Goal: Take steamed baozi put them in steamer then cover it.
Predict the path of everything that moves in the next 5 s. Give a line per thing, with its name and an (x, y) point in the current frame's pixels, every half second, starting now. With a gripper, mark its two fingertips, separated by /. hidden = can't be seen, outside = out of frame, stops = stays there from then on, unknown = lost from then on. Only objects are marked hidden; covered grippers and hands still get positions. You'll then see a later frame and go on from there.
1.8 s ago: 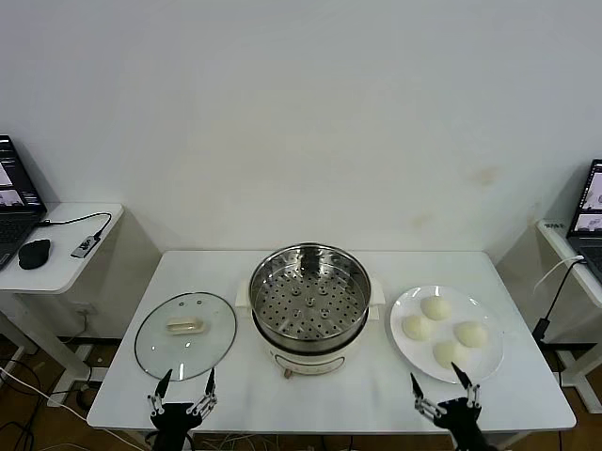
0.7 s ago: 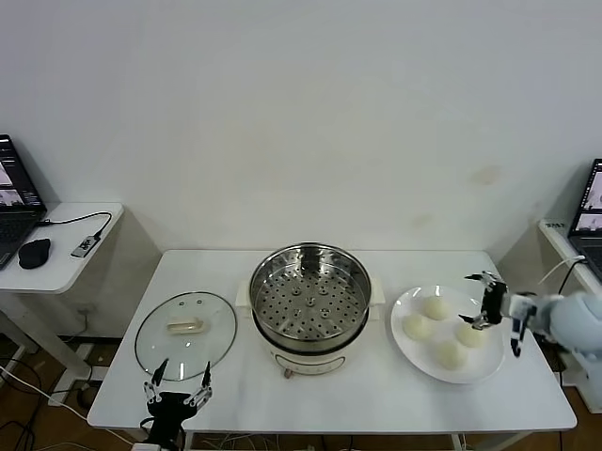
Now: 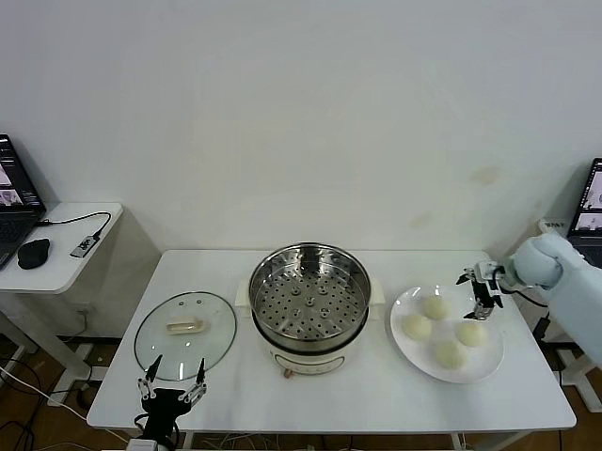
white baozi: (435, 307) (435, 307) (435, 307) (435, 307) (435, 307) (442, 292) (425, 257) (370, 243) (334, 252) (318, 264) (305, 274)
robot's left gripper: (161, 354)/(204, 358) (159, 351)/(201, 355) (158, 350)/(200, 355) (160, 351)/(202, 355) (159, 351)/(201, 356) (164, 350)/(206, 355) (166, 346)/(208, 351) (162, 345)/(204, 347) (158, 344)/(200, 346) stops
robot's right gripper: (454, 288)/(460, 319) (442, 290)/(449, 319) (437, 292)/(443, 319) (441, 299)/(445, 320) (441, 299)/(445, 316) (449, 277)/(452, 294) (419, 232)/(424, 252) (346, 234)/(356, 252) (304, 254)/(319, 267) (300, 264)/(318, 273) (294, 259)/(324, 274)

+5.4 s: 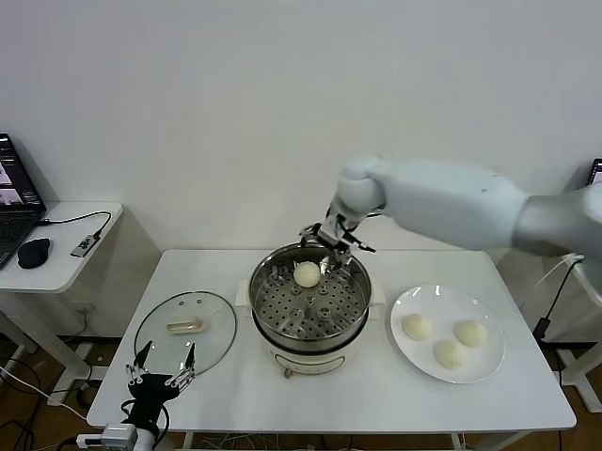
white baozi: (417, 327) (417, 327) (417, 327) (417, 327) (417, 327) (417, 327) (421, 313) (408, 278) (362, 257) (313, 274) (281, 288)
robot's left gripper: (153, 340)/(195, 343) (155, 338)/(197, 342) (150, 338)/(192, 342) (143, 338)/(186, 342) (142, 339)/(185, 342) (143, 340)/(186, 343) (144, 338)/(186, 341) (143, 336)/(186, 339) (142, 333)/(185, 335) (141, 328)/(184, 331) (141, 327)/(185, 330)
robot's right gripper: (324, 242)/(349, 269) (406, 253)/(422, 288) (428, 291)/(441, 325) (423, 307)/(433, 339) (416, 313)/(424, 343) (418, 317)/(424, 338) (424, 305)/(428, 324) (410, 254)/(413, 276) (339, 243)/(341, 265) (296, 266)/(296, 287) (280, 282)/(280, 303)

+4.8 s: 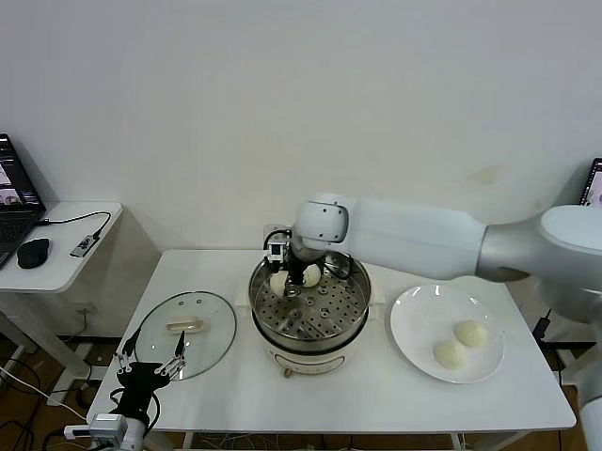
white baozi: (283, 284) (278, 293) stops
white baozi: (451, 354) (451, 354) (451, 354) (451, 354) (451, 354) (451, 354) (451, 354) (451, 352) (450, 323) (406, 256) (334, 273)
robot's right gripper: (284, 276)/(284, 297) (281, 279)/(282, 310) (321, 258)/(325, 292) (412, 276)/(423, 313) (463, 317)/(475, 354) (459, 333)/(470, 368) (455, 341)/(463, 372) (453, 343)/(458, 364) (452, 304)/(455, 325) (393, 245)/(398, 268) (327, 269)/(340, 288)

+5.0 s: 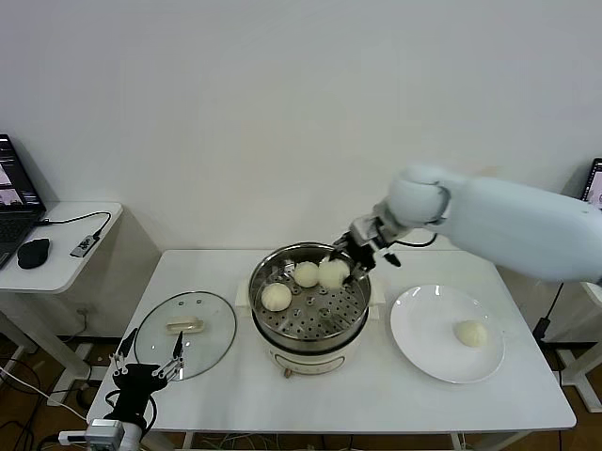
white baozi: (334, 273) (314, 302) (310, 318) stops
white baozi: (471, 334) (471, 334) (471, 334) (471, 334) (471, 334) (471, 334) (471, 334) (471, 334) (471, 333) (471, 331) (469, 319)
robot's left gripper: (138, 328)/(183, 331) (135, 326)/(181, 329) (135, 327)/(180, 329) (135, 325)/(181, 328) (138, 320)/(184, 324) (146, 319)/(191, 324) (148, 323)/(192, 328) (143, 323)/(188, 328) stops
robot's right gripper: (327, 269)/(340, 288) (305, 297)/(325, 311) (302, 312)/(324, 322) (296, 302)/(331, 319) (344, 257)/(369, 287) (437, 262)/(452, 297) (475, 300)/(488, 334) (481, 311)/(490, 344) (473, 317)/(480, 348) (474, 321)/(479, 345) (478, 315)/(481, 335)

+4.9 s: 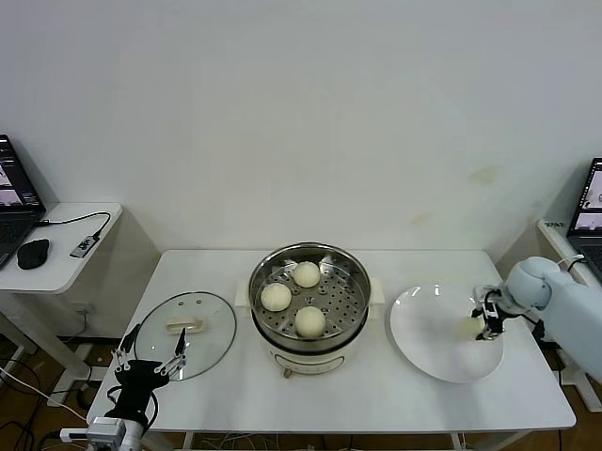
white baozi: (471, 328) (460, 286) (391, 249) (372, 264) (352, 279) (333, 294) stops
robot's left gripper: (140, 323)/(186, 327) (144, 320)/(189, 325) (145, 319)/(190, 324) (139, 318)/(185, 322) (140, 318)/(185, 322) (140, 321)/(185, 324) (138, 318)/(183, 321) (141, 319)/(186, 321) (140, 316)/(185, 322) (142, 312)/(173, 331) (169, 309)/(182, 332)
robot's right gripper: (477, 318)/(480, 338) (459, 270)/(461, 291) (392, 240)/(393, 263) (346, 260)/(346, 283) (341, 279)/(341, 301) (342, 271)/(341, 304) (356, 250)/(353, 286) (346, 221)/(329, 257) (427, 237)/(390, 256) (537, 314)/(492, 317) (562, 340)/(514, 336)

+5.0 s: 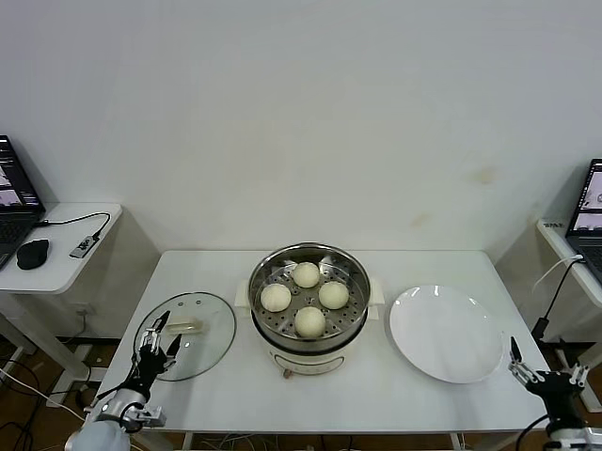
glass lid with cream handle: (185, 336) (185, 336) (185, 336) (185, 336) (184, 337) (169, 324) (151, 288) (212, 283) (273, 280) (305, 287) (310, 288)
robot's left gripper: (169, 309)/(182, 332) (178, 299)/(187, 322) (175, 292)/(184, 315) (178, 294)/(184, 311) (183, 304)/(184, 307) (169, 292)/(170, 294) (148, 251)/(149, 253) (208, 243)/(210, 245) (271, 241)/(272, 243) (310, 249)/(310, 252) (314, 250)/(314, 252)
robot's right gripper: (562, 340)/(514, 336) (563, 351)/(516, 345) (556, 355)/(509, 349) (557, 358)/(510, 353) (553, 360)/(506, 355) (543, 358)/(498, 355) (529, 358)/(484, 358) (504, 359)/(461, 361) (494, 359)/(452, 364) (490, 361)/(449, 365) (488, 362)/(447, 367)

